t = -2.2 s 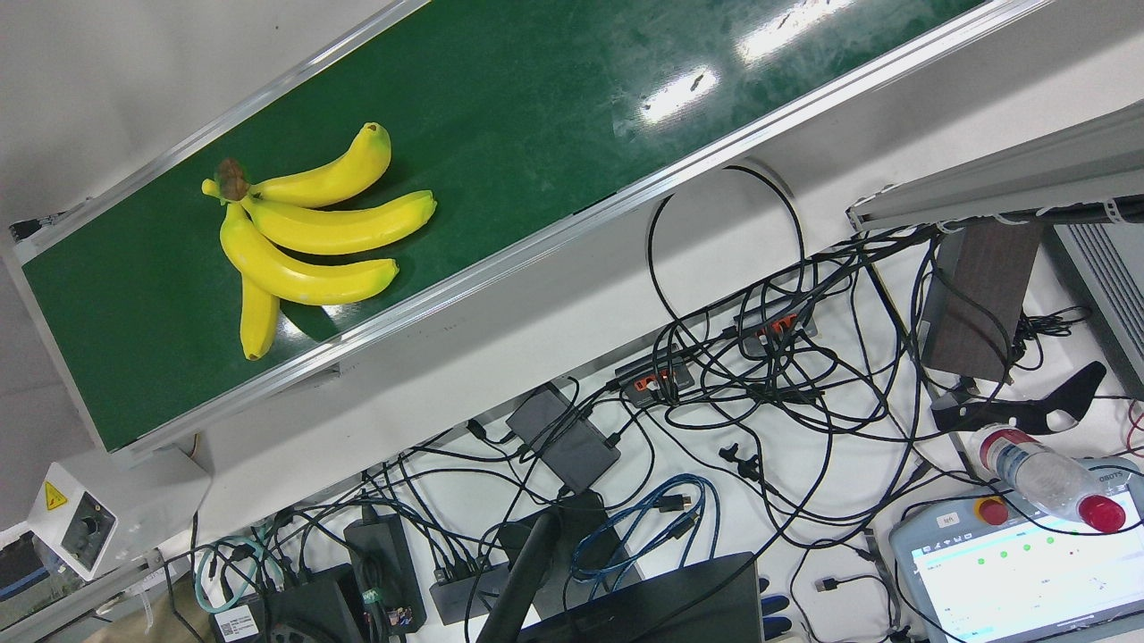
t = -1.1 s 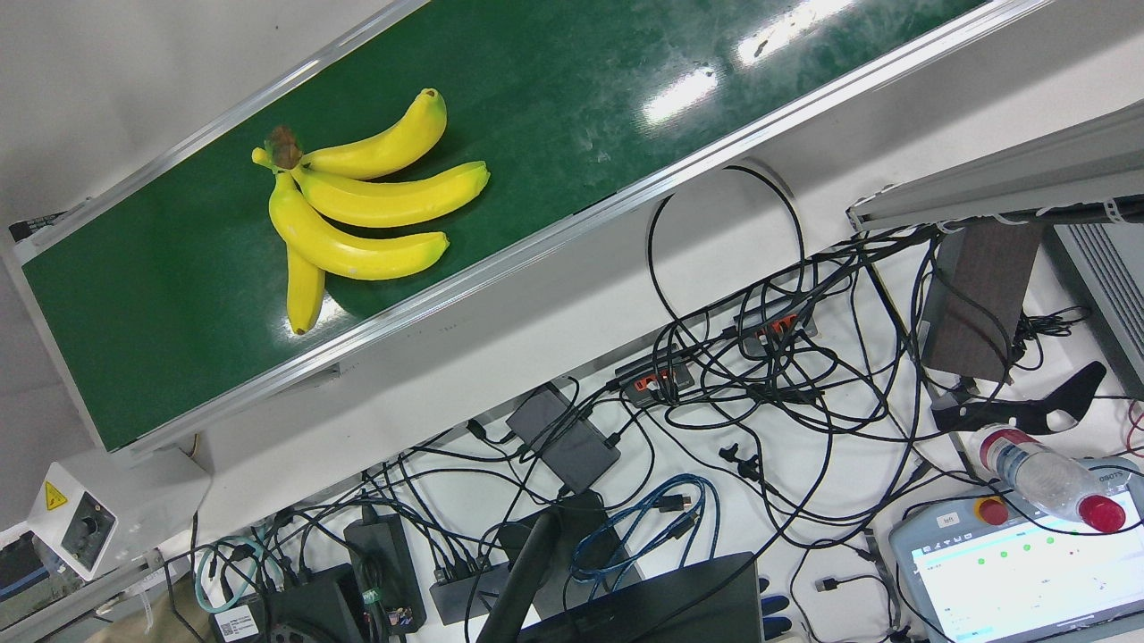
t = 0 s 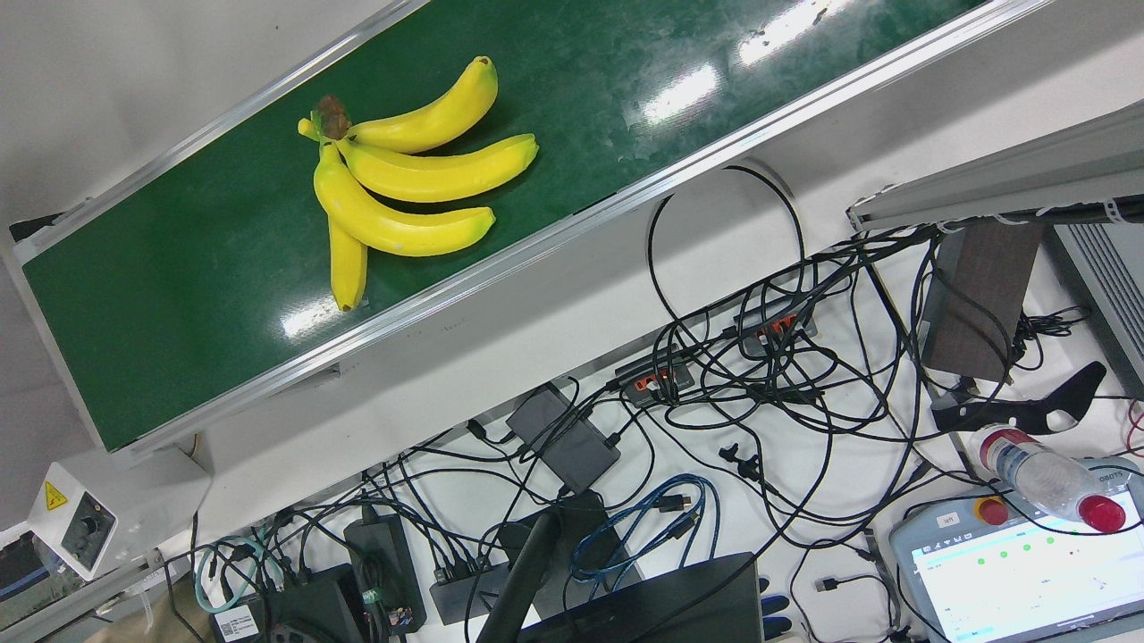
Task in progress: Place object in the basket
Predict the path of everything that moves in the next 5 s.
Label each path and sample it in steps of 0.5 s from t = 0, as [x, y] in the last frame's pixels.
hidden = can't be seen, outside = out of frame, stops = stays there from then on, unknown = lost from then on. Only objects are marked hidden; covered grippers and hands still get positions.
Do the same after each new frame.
yellow banana bunch: [409, 177] [438, 160] [467, 143] [493, 129] [518, 116] [540, 103] [561, 91] [585, 77] [608, 63] [630, 51] [656, 37]

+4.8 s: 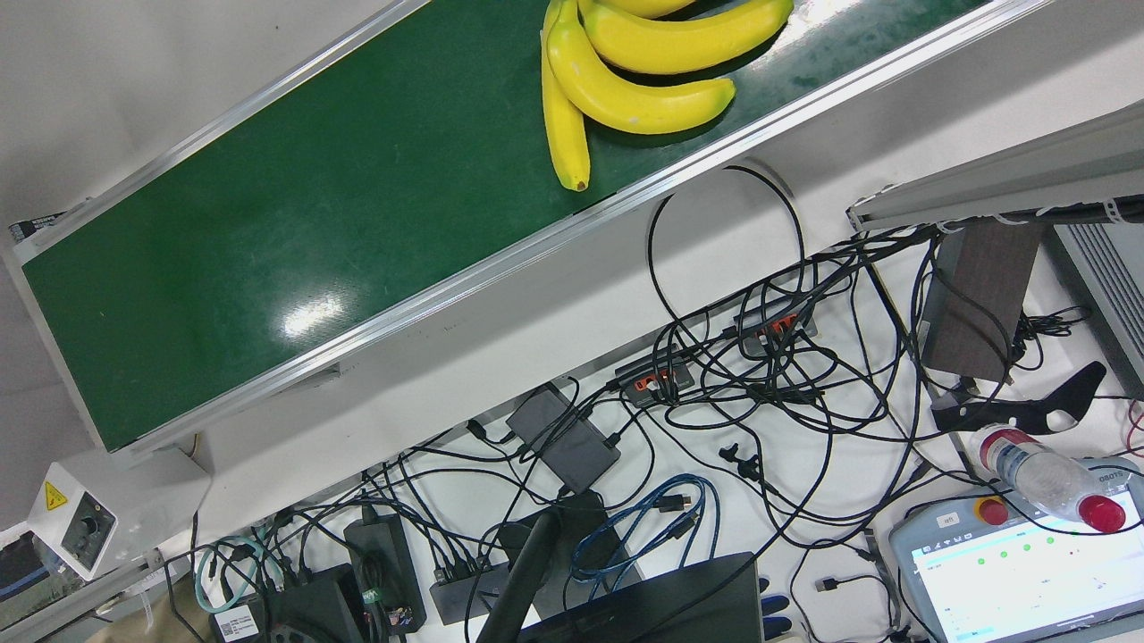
yellow banana bunch: [645, 43] [681, 23] [717, 4] [735, 0] [757, 5] [778, 9] [800, 9] [821, 9] [830, 10] [835, 12] hidden

